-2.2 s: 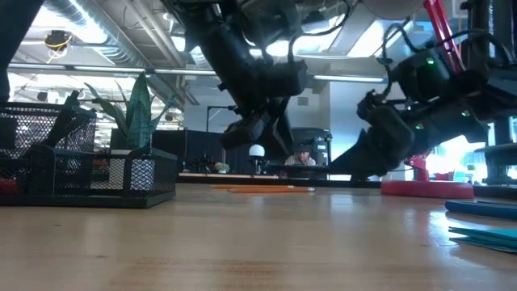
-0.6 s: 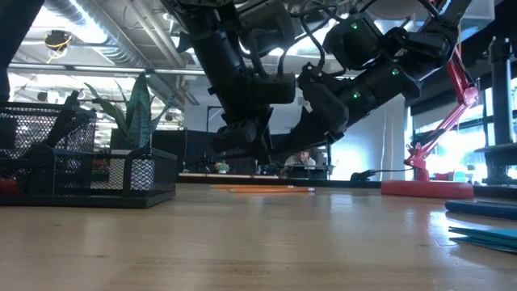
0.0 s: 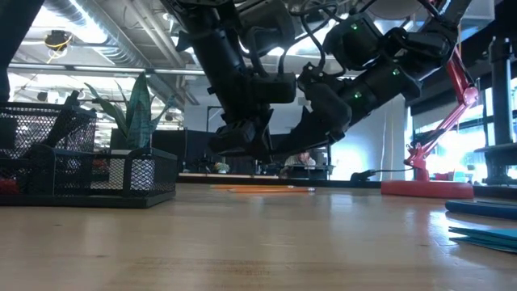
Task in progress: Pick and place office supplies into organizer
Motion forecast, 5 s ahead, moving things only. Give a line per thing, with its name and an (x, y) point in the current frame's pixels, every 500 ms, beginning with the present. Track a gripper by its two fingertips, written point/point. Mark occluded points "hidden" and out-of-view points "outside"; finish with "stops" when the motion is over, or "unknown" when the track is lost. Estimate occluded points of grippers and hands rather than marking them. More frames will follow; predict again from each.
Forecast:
black pen: (254, 154) (240, 152) (195, 71) (145, 14) (111, 42) (86, 70) (73, 93) (65, 108) (51, 121) (37, 128) (37, 128)
robot's left gripper: (270, 159)/(269, 161) (246, 161)/(244, 163) (218, 67)/(217, 66) outside (135, 38)/(132, 35) (109, 77)/(106, 73) (95, 104)/(91, 101) (93, 106)/(87, 101) (91, 101)/(84, 95) (105, 70)/(90, 57) (134, 25)/(127, 12)
robot's right gripper: (278, 150)/(279, 152) (314, 180)/(314, 180) (330, 180)/(329, 180) (318, 172)/(318, 172) (314, 169)/(315, 169) (311, 166)/(312, 167) (308, 162)/(309, 164) (307, 161)/(308, 163) (307, 161)/(308, 163) (307, 161)/(308, 163) (296, 152)/(300, 154)

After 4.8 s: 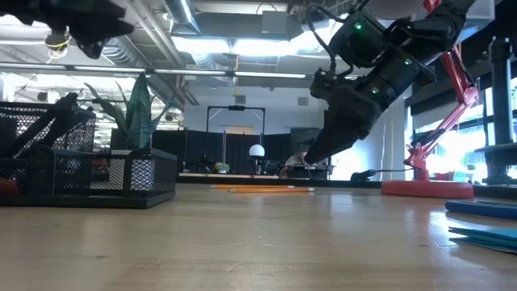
robot's left gripper: (133, 30)/(125, 17) (136, 35)/(131, 25) (138, 47)/(133, 39) (139, 53)/(134, 46) stops
robot's right gripper: (305, 160)/(306, 162) (303, 152)/(306, 153) (309, 159)/(309, 162) (306, 189)/(306, 190) (307, 193)/(307, 195) (306, 195)/(305, 199) (305, 201)/(304, 204) (306, 189)/(306, 191) (327, 155)/(326, 156) (346, 149)/(344, 150) (340, 167)/(338, 166)

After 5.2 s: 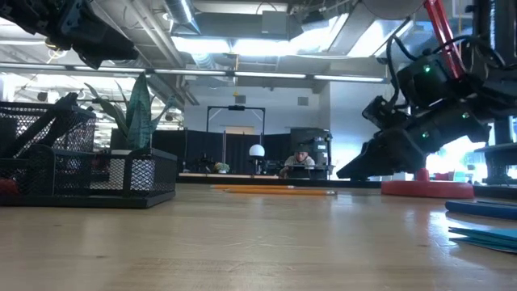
orange pencil: (280, 192) (280, 192) (280, 192) (280, 192) (281, 191) (283, 191) (283, 189) (271, 173) (237, 142) (204, 110) (196, 103)
robot's left gripper: (139, 56)/(134, 49) (139, 56)/(134, 49) (139, 56)/(134, 49) (139, 56)/(134, 49) (139, 56)/(134, 49) (139, 56)/(134, 49) (139, 54)/(135, 47) (165, 39)/(159, 42) (198, 74)/(195, 86) (217, 94)/(215, 109) (217, 97)/(217, 112)
robot's right gripper: (337, 175)/(336, 174) (336, 189)/(335, 188) (335, 200)/(333, 198) (337, 203)/(336, 201) (339, 206)/(338, 205) (338, 204)/(338, 204) (333, 195)/(333, 195) (325, 172)/(325, 172) (287, 128)/(287, 128) (248, 108)/(248, 109) (242, 100)/(242, 100)

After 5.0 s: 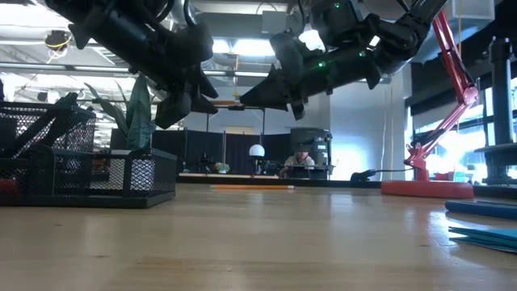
orange pencil: (196, 103) (196, 104) (192, 104) (153, 83) (113, 61) (80, 50) (71, 81) (68, 105) (70, 117) stops
robot's left gripper: (217, 97)/(217, 112) (216, 104)/(216, 109) (216, 105)/(216, 106) (204, 69)/(204, 70) (157, 11)/(156, 10) (116, 26)/(115, 24) (102, 67)/(101, 66) (97, 88)/(95, 86) (101, 71)/(94, 65) (120, 28)/(118, 21) (130, 40)/(130, 35)
robot's right gripper: (242, 100)/(242, 100) (241, 99)/(242, 100) (240, 99)/(242, 102) (250, 125)/(255, 132) (254, 131)/(258, 138) (254, 132)/(258, 138) (253, 131)/(259, 139) (253, 131)/(259, 139) (254, 131)/(259, 138) (257, 137)/(264, 145) (259, 131)/(266, 134)

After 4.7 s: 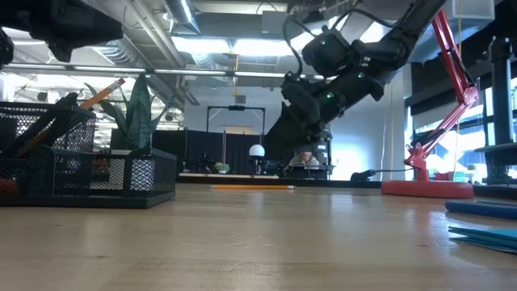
robot's left gripper: (123, 33)/(122, 27) (134, 40)/(134, 35) (140, 41)/(140, 37) (145, 45)/(145, 40) (145, 49)/(144, 45) (144, 51)/(144, 47) (146, 57)/(145, 53) (180, 51)/(179, 47) (216, 117)/(214, 116) (224, 119)/(223, 119) (225, 118)/(223, 118)
robot's right gripper: (262, 142)/(270, 149) (263, 135)/(272, 139) (280, 149)/(294, 153) (275, 165)/(290, 169) (275, 186)/(290, 187) (271, 190)/(286, 189) (254, 141)/(266, 143) (283, 108)/(290, 111) (309, 132)/(313, 134) (316, 143)/(315, 145) (310, 176)/(308, 175)

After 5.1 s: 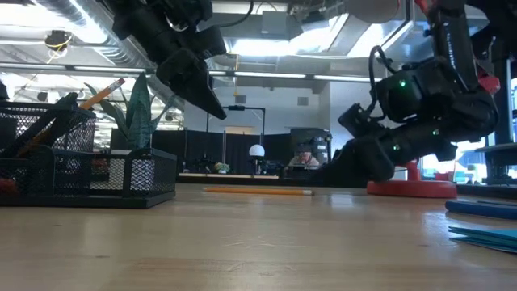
orange pencil: (258, 191) (258, 191) (258, 191) (258, 191) (259, 191) (259, 191) (261, 191) (261, 179) (242, 133) (229, 126) (217, 118)
robot's left gripper: (225, 118)/(223, 118) (225, 119)/(223, 118) (225, 119)/(223, 118) (224, 119)/(223, 118) (224, 119)/(223, 118) (224, 119)/(223, 118) (224, 119)/(223, 118) (235, 105)/(231, 110) (239, 101)/(232, 112) (224, 118)/(221, 130) (223, 122)/(222, 126)
robot's right gripper: (308, 178)/(306, 177) (304, 197)/(305, 195) (310, 207)/(309, 204) (316, 210)/(314, 207) (317, 210)/(316, 207) (317, 209)/(316, 208) (317, 208)/(316, 208) (313, 183)/(313, 183) (277, 128)/(277, 128) (251, 106)/(251, 106) (253, 111)/(253, 111)

